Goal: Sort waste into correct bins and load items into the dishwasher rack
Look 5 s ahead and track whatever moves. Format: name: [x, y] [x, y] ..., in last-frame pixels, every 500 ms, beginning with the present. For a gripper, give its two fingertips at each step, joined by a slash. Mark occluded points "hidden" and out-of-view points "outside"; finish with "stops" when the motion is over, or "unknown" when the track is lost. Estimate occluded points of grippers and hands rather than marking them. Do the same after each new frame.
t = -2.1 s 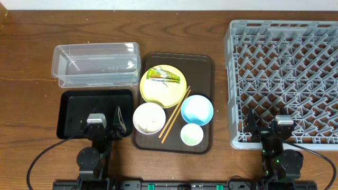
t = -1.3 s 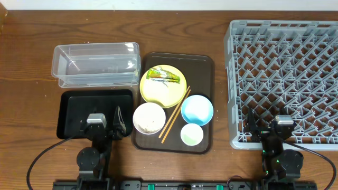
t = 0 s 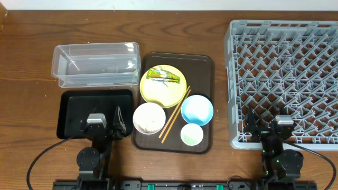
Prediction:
green snack wrapper: [163, 75] [163, 75] [163, 75] [163, 75] [163, 75] [163, 75] [164, 75] [165, 76] [168, 78] [169, 80] [149, 67]
robot's left gripper: [97, 109]/[118, 107] [97, 109]/[118, 107] [101, 114]/[120, 111] [100, 108]/[121, 104] [109, 102]/[129, 99] [132, 72]/[151, 72] [147, 79]/[163, 75] [148, 80]/[162, 74] [152, 78]/[163, 74] [157, 76]/[157, 76] [154, 66]/[154, 66]
robot's right gripper: [250, 108]/[279, 107] [250, 108]/[279, 108] [253, 109]/[283, 112] [258, 101]/[289, 103] [257, 96]/[288, 97] stops

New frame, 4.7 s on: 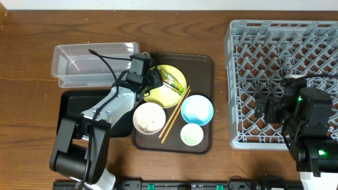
green snack wrapper: [170, 80] [135, 59] [122, 61] [119, 73] [118, 74] [118, 74] [118, 74] [118, 74] [118, 72] stops
crumpled white tissue: [163, 78] [163, 78] [163, 78] [163, 78] [163, 78] hidden hidden [143, 52] hidden [107, 65] [107, 65]
robot's left gripper: [157, 77]/[157, 77] [132, 52]/[133, 52] [98, 56]/[98, 55] [104, 62]/[113, 57] [147, 79]/[160, 78] [154, 86]/[164, 85] [160, 87]/[160, 87] [122, 61]/[123, 60] [98, 65]/[109, 58] [125, 93]/[137, 89] [153, 111]/[164, 111]

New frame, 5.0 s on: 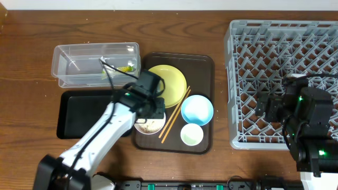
white bowl: [149, 118] [149, 118] [149, 118] [148, 117] [146, 119] [125, 106] [116, 107] [112, 104] [108, 101] [106, 101] [105, 102]
rice leftovers: [149, 122] [149, 122] [149, 122] [148, 121] [146, 123] [124, 112] [111, 113] [108, 115] [105, 117] stops
robot's left gripper: [153, 111]/[164, 111] [163, 117]/[171, 118] [163, 119]/[169, 119] [164, 119]/[165, 119] [161, 120]/[162, 120] [138, 103]/[139, 102] [122, 100]/[122, 100] [110, 95]/[110, 95] [100, 92]/[99, 91] stops

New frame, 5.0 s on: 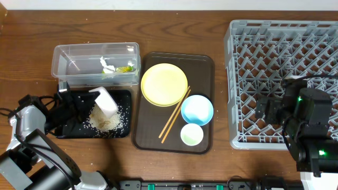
white bowl: [105, 102] [105, 99] [118, 102] [141, 111] [146, 116] [150, 118] stops
pale green cup: [192, 135] [192, 135] [192, 135] [192, 135] [192, 135] [192, 135] [192, 135] [190, 136] [190, 115] [192, 88] [194, 79]
robot's left gripper: [99, 93]/[99, 93] [98, 90]/[98, 90] [117, 95]/[117, 95] [157, 114]/[158, 114] [163, 120]/[163, 120] [157, 118]/[169, 120] [172, 120]/[185, 125] [182, 134]/[183, 135] [171, 108]/[172, 108] [183, 80]/[183, 80] [189, 84]/[189, 84]
robot's right gripper: [257, 96]/[289, 98] [257, 96]/[289, 98] [257, 96]/[289, 98] [257, 96]/[289, 98] [257, 96]/[289, 98] [257, 96]/[289, 98] [257, 97]/[289, 98] [257, 97]/[289, 98] [256, 88]/[287, 88] [213, 104]/[228, 95] [198, 96]/[206, 78]

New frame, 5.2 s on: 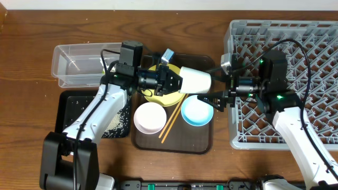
pale green cup: [195, 81] [195, 83] [194, 83] [194, 80] [204, 74] [243, 77] [293, 98] [299, 110] [297, 113] stops
robot's left gripper: [189, 85]/[189, 85] [190, 87]/[190, 87] [190, 88]/[190, 87] [189, 89]/[191, 85] [163, 89]/[173, 85] [126, 97]/[140, 94] [122, 97]/[137, 94] [122, 97]/[137, 94] [122, 98]/[137, 94] [120, 102]/[136, 98] [117, 106]/[133, 102]
robot's right gripper: [198, 97]/[201, 75] [197, 97]/[198, 79] [197, 94]/[198, 78] [196, 90]/[197, 77] [202, 82]/[210, 75] [240, 80]/[256, 78] [298, 98]/[315, 106] [297, 109]/[312, 118] [288, 109]/[310, 122] [273, 82]/[291, 89] [215, 90]/[231, 83]

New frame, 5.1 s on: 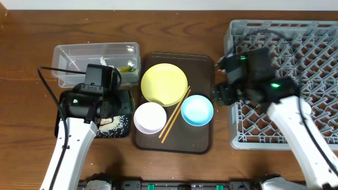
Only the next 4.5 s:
light blue bowl: [197, 110] [201, 101] [207, 89] [212, 77] [260, 29] [273, 27] [262, 32] [259, 34] stops
robot's right gripper: [209, 93]/[225, 85] [204, 102]/[214, 98] [209, 105]/[209, 105] [233, 67]/[233, 67] [286, 28]/[286, 28] [288, 22]/[288, 22] [275, 27]/[275, 27] [274, 34]/[274, 34] [273, 38]/[273, 38] [271, 34]/[271, 34]

